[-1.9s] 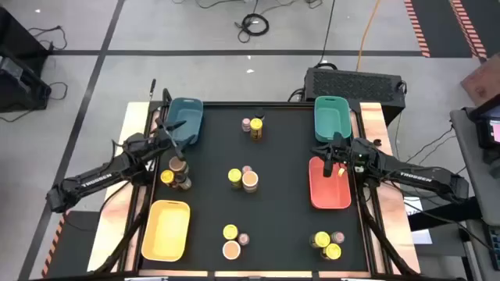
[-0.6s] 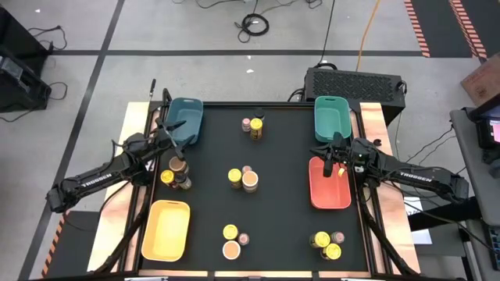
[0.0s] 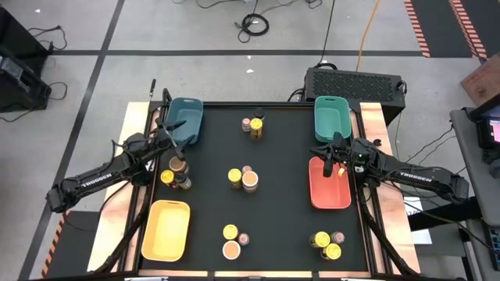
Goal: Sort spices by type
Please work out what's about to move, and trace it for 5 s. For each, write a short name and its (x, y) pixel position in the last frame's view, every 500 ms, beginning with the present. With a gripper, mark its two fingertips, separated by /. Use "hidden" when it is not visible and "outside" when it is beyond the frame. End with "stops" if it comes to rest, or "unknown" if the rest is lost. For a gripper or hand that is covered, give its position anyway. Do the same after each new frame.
left gripper: (186, 121)/(195, 136) (186, 121)/(195, 136) (186, 121)/(195, 136) (186, 121)/(195, 136) (186, 121)/(195, 136) (186, 121)/(195, 136) (187, 120)/(195, 135) (191, 127)/(195, 141) (197, 138)/(196, 154) (210, 150)/(206, 168) (222, 156)/(217, 175)
right gripper: (309, 151)/(311, 148) (309, 151)/(311, 148) (309, 151)/(311, 148) (309, 151)/(311, 148) (309, 151)/(311, 148) (309, 151)/(311, 148) (311, 146)/(313, 143) (312, 146)/(313, 143) (299, 169)/(298, 166) (295, 197)/(290, 194) (303, 221)/(294, 215)

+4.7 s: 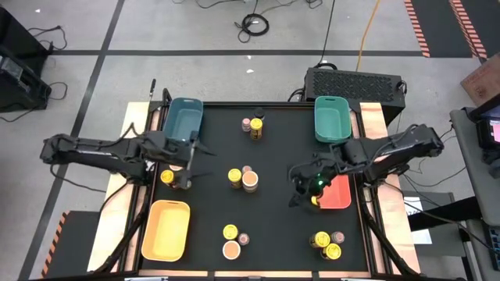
yellow-lidded spice jar: (320, 240) (320, 240) (320, 240) (320, 240) (320, 240) (320, 240) (320, 240) hidden hidden hidden (309, 222)
left gripper: (216, 155)/(212, 173) (225, 157)/(220, 175) (232, 159)/(226, 177) stops
right gripper: (297, 208)/(289, 205) (308, 230)/(298, 222) (317, 249)/(305, 236) (319, 254)/(308, 239) (321, 252)/(310, 237) (321, 251)/(310, 236) (321, 250)/(311, 236) (322, 247)/(313, 235) (322, 247)/(314, 235) (321, 245)/(313, 233) (311, 228)/(305, 216)

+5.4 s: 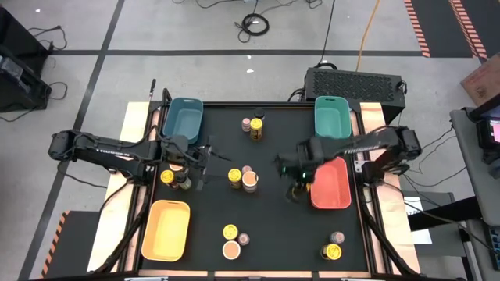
yellow-lidded spice jar: (300, 190) (304, 129) (328, 104) stops
left gripper: (232, 160)/(225, 178) (231, 151)/(227, 170) (231, 144)/(230, 162) stops
right gripper: (299, 197)/(298, 184) (301, 136)/(306, 123) (323, 108)/(332, 99) (323, 109)/(333, 101) (323, 109)/(333, 101) (323, 110)/(333, 102) (322, 110)/(333, 102) (319, 110)/(335, 100) (317, 109)/(336, 99) (317, 105)/(335, 95) (305, 96)/(321, 86)

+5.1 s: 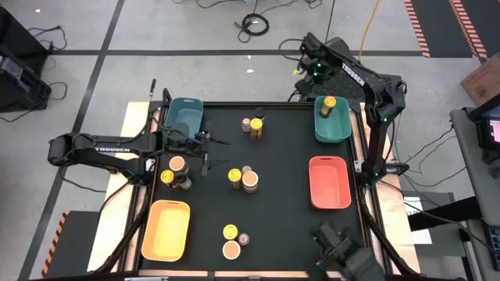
yellow-lidded dark spice jar: (235, 178) (235, 178) (235, 178) (235, 178) (235, 178) (235, 178) (235, 178) (235, 178) (235, 178) (248, 162) (265, 141)
left gripper: (230, 144)/(230, 162) (227, 141)/(227, 159) (208, 141)/(208, 158) (209, 148)/(207, 165) (207, 147)/(206, 164) stops
right gripper: (302, 94)/(317, 84) (275, 130)/(284, 116) (258, 162)/(259, 144) (238, 187)/(237, 169) (237, 188)/(236, 169) (236, 189)/(235, 170) (236, 189)/(235, 172) (236, 187)/(235, 173) (236, 186)/(235, 173) (248, 169)/(249, 156) (263, 148)/(266, 135)

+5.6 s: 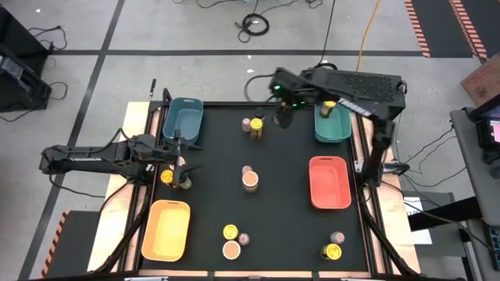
yellow-lidded dark spice jar: (284, 116) (305, 117) (325, 117) (331, 117) (328, 119) stops
right gripper: (281, 123)/(287, 111) (300, 123)/(307, 111) (319, 123)/(327, 111) (325, 123)/(334, 112) (323, 123)/(331, 112) (321, 122)/(330, 111) (320, 123)/(331, 109) (318, 117)/(330, 103) (316, 110)/(327, 96) (296, 113)/(305, 98) (270, 129)/(275, 112)

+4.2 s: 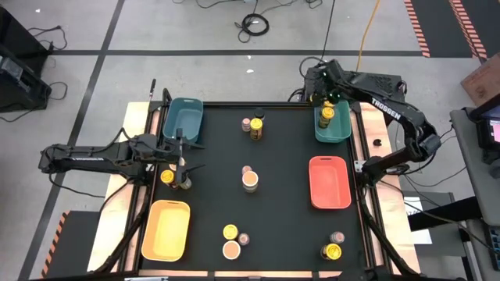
yellow-lidded orange spice jar: (256, 129) (256, 129) (256, 129) (256, 129) (256, 129) (256, 129) (256, 129) (256, 130) (266, 123) (302, 113) (337, 103)
right gripper: (315, 107)/(327, 94) (286, 119)/(293, 104) (259, 135)/(263, 118) (250, 135)/(257, 119) (251, 139)/(258, 122) (252, 140)/(259, 123) (253, 137)/(257, 124) (253, 137)/(257, 125) (263, 130)/(268, 118) (298, 119)/(305, 107) (333, 107)/(341, 97)

